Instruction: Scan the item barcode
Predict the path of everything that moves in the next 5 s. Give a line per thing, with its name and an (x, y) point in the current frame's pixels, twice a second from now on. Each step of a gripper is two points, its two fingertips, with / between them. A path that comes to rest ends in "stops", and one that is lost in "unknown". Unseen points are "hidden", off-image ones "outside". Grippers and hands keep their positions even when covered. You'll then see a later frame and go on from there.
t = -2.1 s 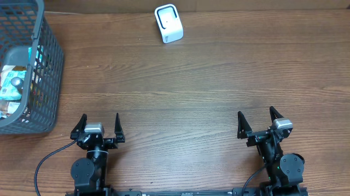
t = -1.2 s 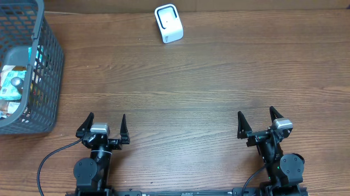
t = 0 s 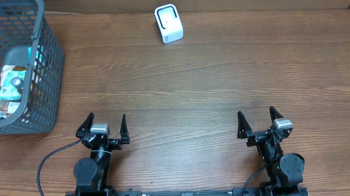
yellow bottle with silver cap: (24, 86) hidden hidden hidden (24, 86) (24, 86) (24, 86) hidden hidden hidden (16, 80)
robot's left gripper: (94, 114)/(123, 115) (86, 108)/(119, 111) (57, 78)/(99, 79) (52, 28)/(94, 29) outside/(4, 45) outside (3, 91)/(30, 77) (14, 90)/(40, 78) (23, 91)/(39, 84) (25, 92)/(39, 86) (6, 71)/(15, 68)

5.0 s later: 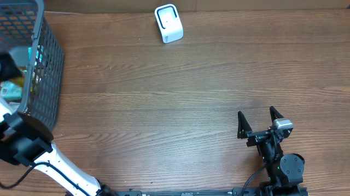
yellow bottle with silver cap: (16, 80) hidden (106, 15) (197, 60) hidden hidden (213, 87) stops
robot's left gripper: (11, 76)/(20, 72) outside (103, 16)/(114, 15) (192, 60)/(201, 61) (212, 79)/(221, 79) (211, 85)/(219, 85) (211, 85)/(219, 86) (204, 84)/(229, 86) (169, 19)/(200, 20) outside outside

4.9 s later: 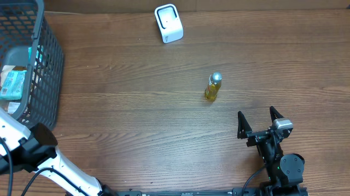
jar with green lid: hidden hidden hidden hidden hidden hidden hidden hidden (133, 59) (180, 77) (180, 85)
small teal tissue pack: (36, 56) (36, 56) (36, 56) hidden hidden hidden hidden (52, 65) (104, 139) hidden hidden
robot's left gripper: outside outside/(19, 43) (7, 56)/(33, 47) (26, 60)/(48, 52) (33, 63)/(50, 56) (36, 64)/(50, 59) outside/(17, 31) (6, 2)/outside (125, 52)/(145, 54) (172, 71)/(189, 72) (173, 81)/(188, 80)

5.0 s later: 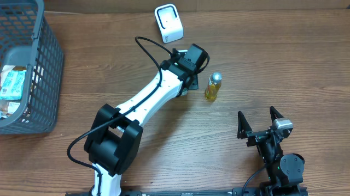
small teal tissue pack: hidden hidden (104, 139) (104, 141) (105, 142) (110, 130) (117, 114) stops
robot's left gripper: (173, 81)/(188, 80) (158, 66)/(185, 65) (102, 81)/(133, 80) (94, 130)/(124, 125) (105, 138)/(125, 132) (112, 127)/(123, 123) (119, 95)/(134, 94) (115, 115)/(122, 115) (118, 114)/(118, 114) (126, 115)/(127, 115) (121, 105)/(124, 105)

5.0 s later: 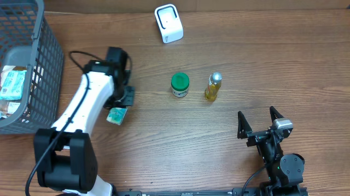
small teal tissue pack: (117, 114) (117, 114) (117, 114) (117, 114) (136, 110) (137, 109) (137, 109) (137, 109) hidden (139, 95) hidden
robot's left gripper: (121, 105)/(124, 105) (101, 117)/(103, 116) (124, 115)/(126, 114) (102, 112)/(105, 112) (127, 114)/(129, 113) (128, 113)/(133, 112) (131, 114)/(135, 113) (133, 112)/(134, 112) (123, 96)/(123, 96) (132, 95)/(132, 95) (139, 97)/(140, 98)

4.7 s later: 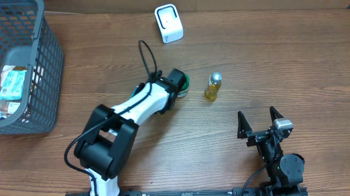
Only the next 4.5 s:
small teal tissue pack: (139, 95) hidden (141, 100) (142, 100) hidden hidden hidden (160, 96) stops
robot's left gripper: (135, 97)/(135, 97) (139, 97)/(141, 99) (135, 90)/(150, 97) (129, 96)/(148, 101) (140, 102)/(145, 103) (147, 99)/(152, 99) (154, 99)/(162, 99) (146, 79)/(169, 80) (40, 22)/(80, 19) outside

